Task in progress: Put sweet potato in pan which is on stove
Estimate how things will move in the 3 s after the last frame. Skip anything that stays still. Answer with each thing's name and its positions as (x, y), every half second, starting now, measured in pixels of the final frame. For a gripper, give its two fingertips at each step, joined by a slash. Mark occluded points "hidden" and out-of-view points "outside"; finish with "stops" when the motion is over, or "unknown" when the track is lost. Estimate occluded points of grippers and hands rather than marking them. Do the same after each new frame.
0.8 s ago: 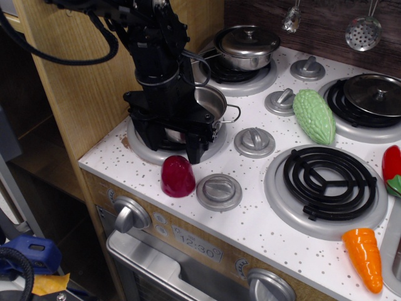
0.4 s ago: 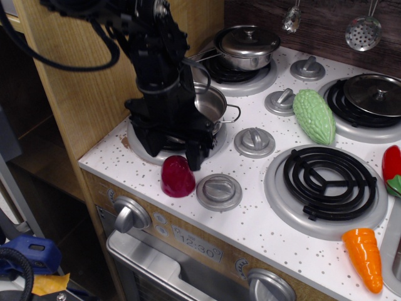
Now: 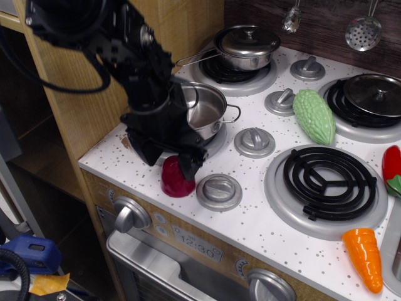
dark red toy sweet potato: (177, 177) (173, 174) (171, 153) (175, 127) (195, 94) (188, 94) (180, 107)
black robot gripper: (151, 164)/(189, 179) (154, 174)/(188, 187) (154, 157)/(188, 170) (159, 130)/(192, 145) (180, 91)/(209, 112) (176, 92)/(198, 111) (175, 90)/(198, 109)

